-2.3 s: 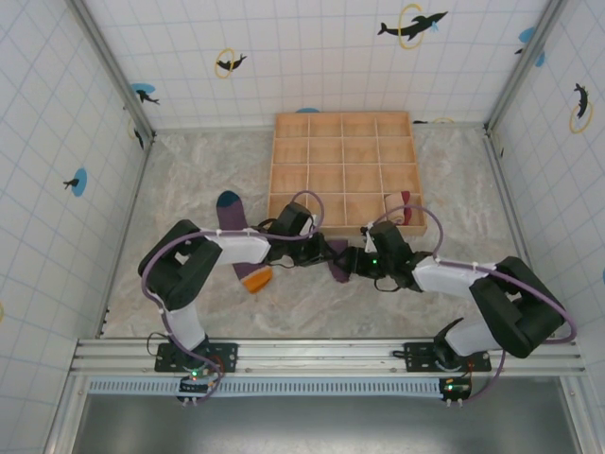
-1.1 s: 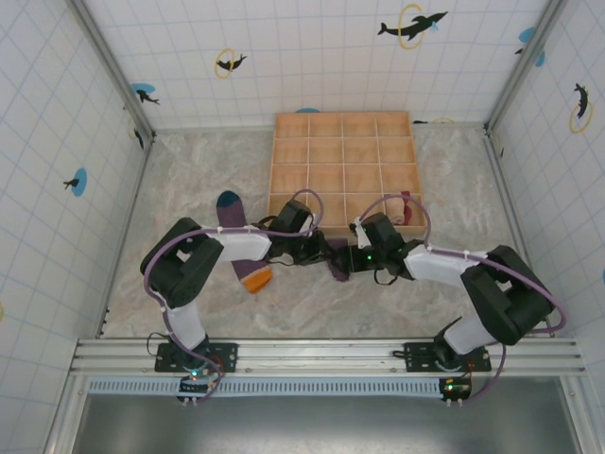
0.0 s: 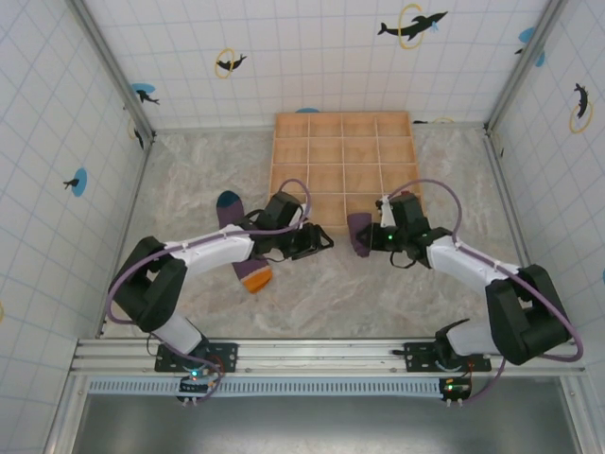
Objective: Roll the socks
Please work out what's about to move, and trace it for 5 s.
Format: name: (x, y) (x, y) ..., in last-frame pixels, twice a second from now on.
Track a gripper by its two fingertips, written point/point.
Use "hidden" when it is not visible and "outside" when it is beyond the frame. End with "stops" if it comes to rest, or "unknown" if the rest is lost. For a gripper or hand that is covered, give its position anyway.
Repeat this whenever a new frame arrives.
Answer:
rolled purple sock: (361, 234) (360, 210) stops
robot's left gripper: (317, 250)/(332, 244) (293, 250)/(308, 243) (289, 250)/(304, 244) (285, 254)/(300, 247) (281, 253)/(296, 247) (263, 251)/(277, 244) (257, 265)/(270, 259) stops
robot's right gripper: (358, 236)/(363, 237) (357, 210)/(362, 212) (354, 213)/(359, 214) (351, 214)/(356, 214) (345, 216)/(351, 216) (340, 217)/(363, 220) (329, 214)/(355, 212) (344, 217)/(366, 216) (351, 217)/(361, 217) (353, 217)/(356, 217) (358, 216)/(360, 217)

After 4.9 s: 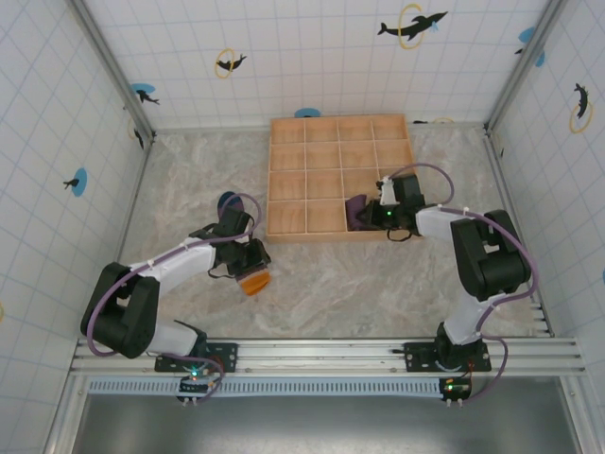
purple sock with orange cuff: (241, 243) (241, 243) (241, 243) (242, 244) (243, 248) (245, 254) (247, 256) (246, 255) (246, 255) (244, 245) (242, 233)
robot's left gripper: (255, 266)/(269, 260) (255, 266)/(269, 260) (255, 266)/(269, 260) (256, 268)/(268, 263) (265, 273)/(276, 268) (254, 278)/(271, 271) (229, 280)/(245, 268) (224, 288)/(238, 274) (222, 291)/(236, 278) (220, 287)/(233, 274) (215, 283)/(228, 271)
robot's right gripper: (357, 216)/(359, 216) (359, 215)/(363, 217) (350, 211)/(364, 211) (338, 209)/(362, 205) (312, 239)/(337, 232) (305, 281)/(324, 263) (290, 305)/(295, 277) (276, 312)/(275, 288) (260, 305)/(259, 295) (251, 291)/(251, 290) (255, 275)/(255, 274)

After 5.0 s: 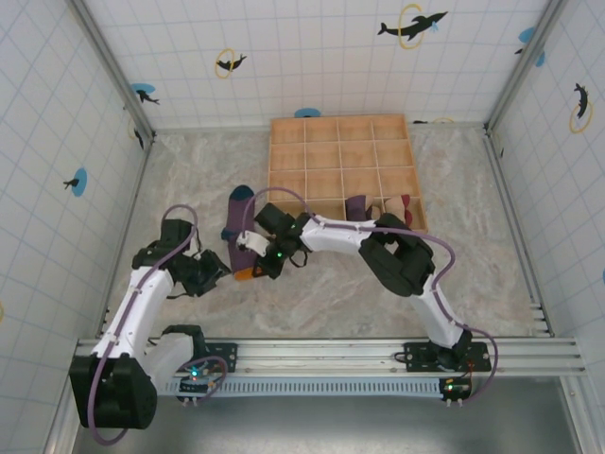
purple sock with orange cuff: (242, 233) (240, 223) (241, 216) (242, 213) (241, 213) (241, 213) (241, 217) (243, 224) (250, 236) (255, 246) (254, 249)
robot's left gripper: (215, 283)/(228, 271) (222, 290)/(233, 279) (225, 277)/(232, 267) (226, 272)/(232, 261) (227, 262)/(232, 251) (228, 261)/(232, 251) (229, 256)/(231, 252) (229, 265)/(230, 264) (240, 281)/(241, 280) (240, 289)/(241, 287) (239, 292)/(240, 291)
robot's right gripper: (255, 276)/(255, 275) (244, 264)/(245, 264) (248, 253)/(249, 253) (247, 251)/(247, 251) (246, 251)/(247, 251) (244, 253)/(244, 253) (244, 257)/(244, 257) (246, 257)/(256, 252) (264, 293)/(273, 270) (261, 308)/(262, 288) (250, 306)/(249, 295)

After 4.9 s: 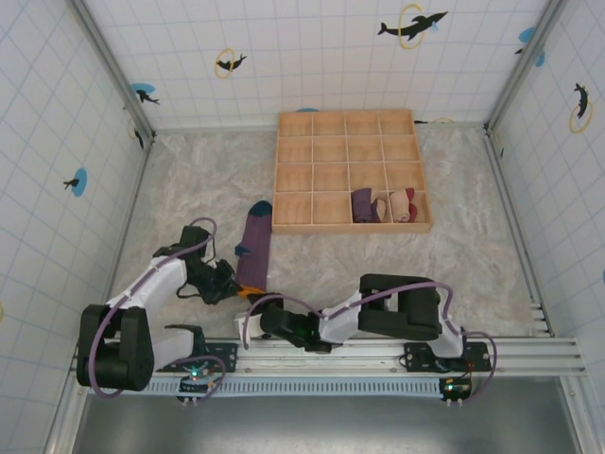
purple sock with orange cuff: (254, 249) (252, 251) (251, 246) (249, 241) (249, 237) (248, 238) (248, 240) (248, 248) (250, 251) (250, 252) (245, 257)
robot's left gripper: (239, 291)/(240, 290) (238, 293)/(239, 292) (228, 289)/(239, 278) (211, 282)/(221, 269) (224, 290)/(231, 277) (232, 280)/(237, 271) (231, 274)/(231, 273) (231, 285)/(232, 284) (236, 289)/(236, 288) (237, 290)/(237, 290) (229, 294)/(238, 283)
robot's right gripper: (251, 307)/(250, 294) (251, 294)/(251, 294) (248, 294)/(248, 292) (244, 286)/(245, 284) (245, 279)/(246, 279) (243, 277)/(244, 277) (244, 269)/(254, 267) (246, 295)/(256, 273) (248, 309)/(250, 288) (248, 298)/(249, 289) (246, 291)/(246, 288)

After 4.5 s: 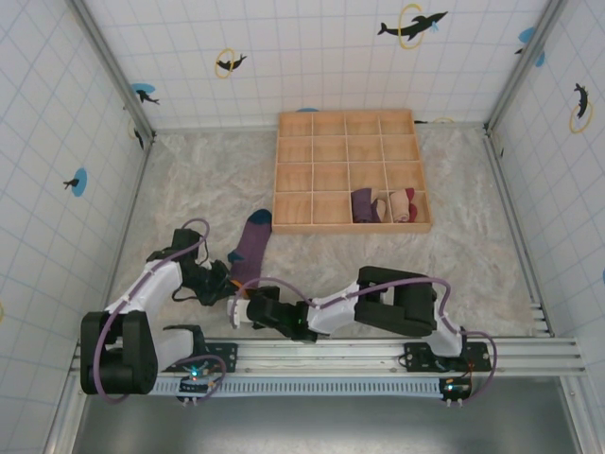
purple sock with orange cuff: (250, 252) (245, 257) (241, 262) (241, 257) (240, 256) (239, 256) (238, 255) (238, 255) (238, 257) stops
robot's left gripper: (237, 290)/(237, 290) (230, 294)/(238, 284) (211, 281)/(222, 266) (209, 286)/(219, 274) (213, 285)/(223, 272) (219, 290)/(226, 280) (220, 287)/(226, 277) (220, 286)/(226, 276) (223, 278)/(223, 277) (217, 282)/(218, 280) (222, 286)/(223, 285)
robot's right gripper: (248, 298)/(249, 289) (246, 291)/(246, 288) (233, 298)/(234, 295) (244, 284)/(245, 283) (244, 282)/(245, 280) (236, 281)/(238, 279) (237, 281)/(239, 280) (236, 280)/(237, 279) (235, 280)/(237, 279) (245, 282)/(255, 267) (238, 307)/(241, 284)

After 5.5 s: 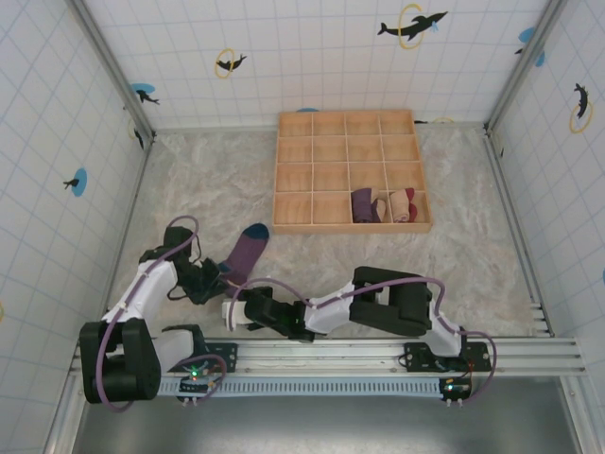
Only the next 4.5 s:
purple sock with orange cuff: (241, 260) (241, 257) (239, 254) (238, 250) (238, 248) (238, 248) (239, 248) (242, 258) (247, 267) (247, 267)
robot's left gripper: (225, 289)/(226, 288) (220, 292)/(230, 280) (211, 273)/(221, 262) (212, 284)/(220, 275) (218, 276)/(226, 264) (217, 272)/(223, 262) (221, 266)/(221, 265) (222, 280)/(222, 279) (223, 288)/(224, 287) (224, 288)/(224, 287)
robot's right gripper: (240, 302)/(240, 290) (239, 286)/(239, 285) (238, 280)/(239, 279) (235, 270)/(236, 270) (239, 267)/(240, 267) (238, 267)/(239, 267) (237, 267)/(242, 268) (242, 268)/(255, 256) (244, 312)/(247, 289) (239, 304)/(240, 286)

